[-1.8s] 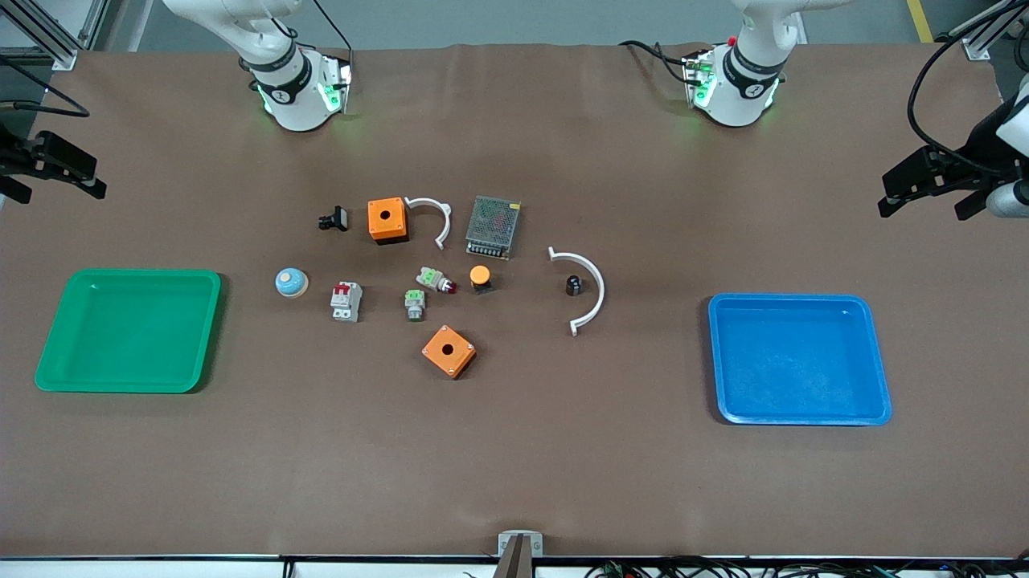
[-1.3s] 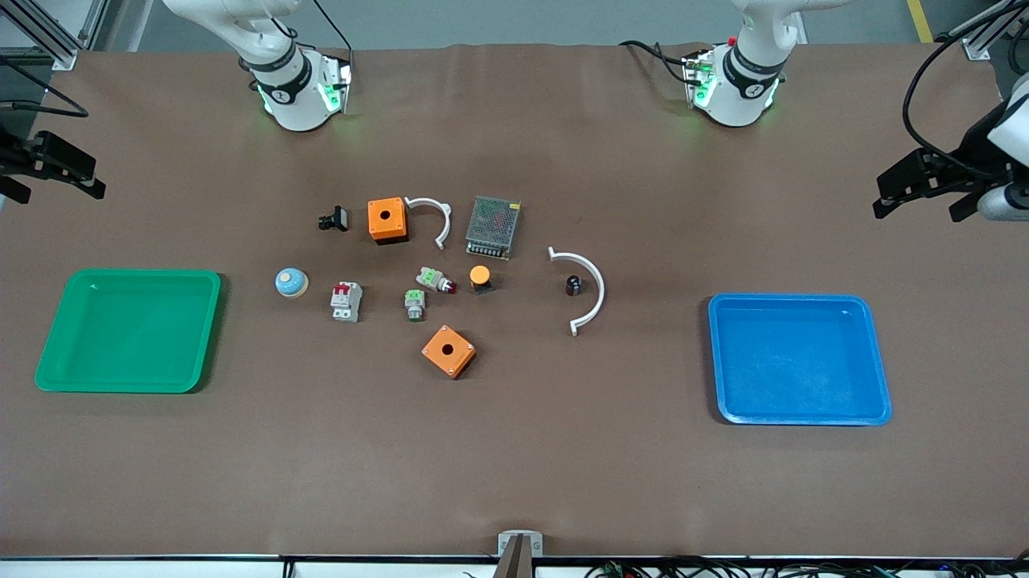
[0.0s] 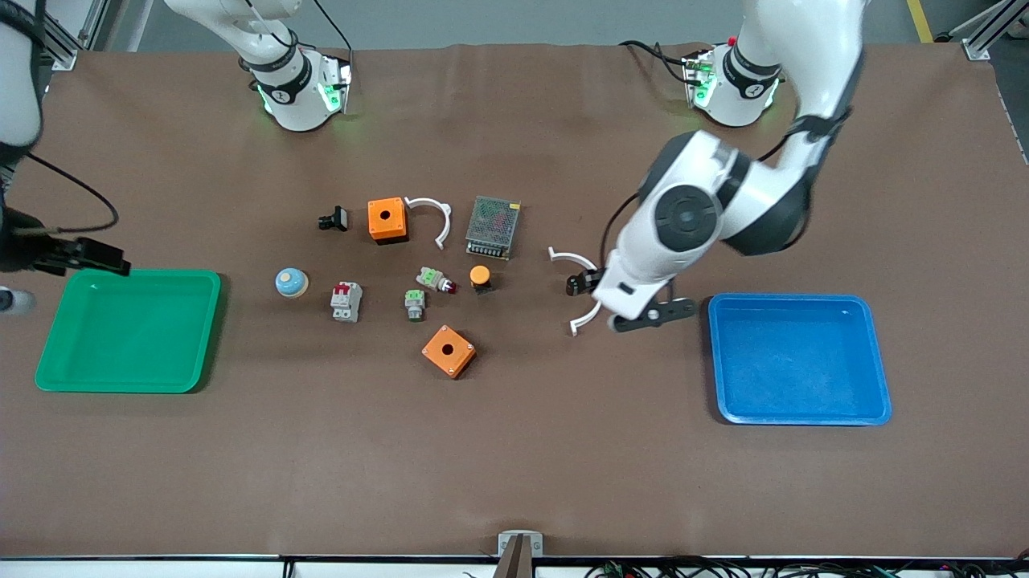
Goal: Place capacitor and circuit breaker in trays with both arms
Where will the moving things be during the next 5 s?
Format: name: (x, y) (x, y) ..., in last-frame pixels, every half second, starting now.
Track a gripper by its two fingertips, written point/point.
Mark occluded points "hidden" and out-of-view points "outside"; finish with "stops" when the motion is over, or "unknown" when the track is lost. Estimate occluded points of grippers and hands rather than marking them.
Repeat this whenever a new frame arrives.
white circuit breaker with red switch: (346, 302) (346, 302) (346, 302) (346, 302) (346, 302) (346, 302) (344, 302) (303, 311) (211, 320) (126, 321) (124, 318)
small black capacitor: (574, 286) hidden hidden hidden hidden hidden hidden hidden (614, 295) (717, 319) (796, 338)
robot's left gripper: (589, 289)/(637, 277) (552, 298)/(594, 285) (554, 290)/(594, 278) (559, 287)/(591, 276) (558, 284)/(588, 275) (563, 282)/(582, 275) (565, 283)/(579, 278) (563, 291)/(577, 286) (621, 298)/(638, 292) (729, 327)/(746, 323) (799, 338)/(816, 336)
robot's right gripper: (68, 270)/(127, 270) (122, 291)/(178, 290) (215, 300)/(265, 304) (278, 304)/(323, 308) (302, 301)/(344, 304) (319, 304)/(359, 306) (338, 302)/(363, 303) (330, 301)/(347, 302) (185, 324)/(204, 326) (108, 321)/(126, 323) (112, 318)/(128, 320)

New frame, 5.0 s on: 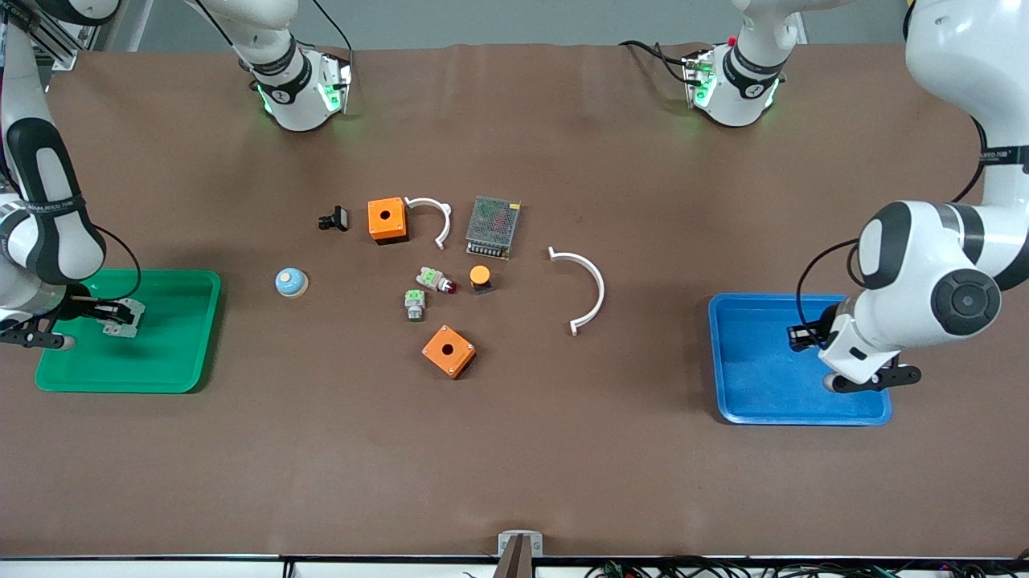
small black capacitor: (796, 337) (807, 356) (800, 362) stops
robot's left gripper: (796, 338)/(813, 335) (806, 356)/(823, 353) (798, 361)/(814, 359) (795, 360)/(811, 358) (792, 361)/(822, 357) (840, 324)/(892, 316) (860, 263)/(920, 256) (893, 232)/(955, 226) (912, 223)/(978, 218) stops
robot's right gripper: (112, 317)/(128, 319) (120, 324)/(137, 325) (109, 329)/(139, 331) (94, 340)/(137, 342) (125, 325)/(174, 328) (107, 285)/(163, 285) (71, 257)/(132, 256) (44, 250)/(110, 249) (52, 232)/(117, 232) (44, 218)/(110, 217) (38, 192)/(105, 190)

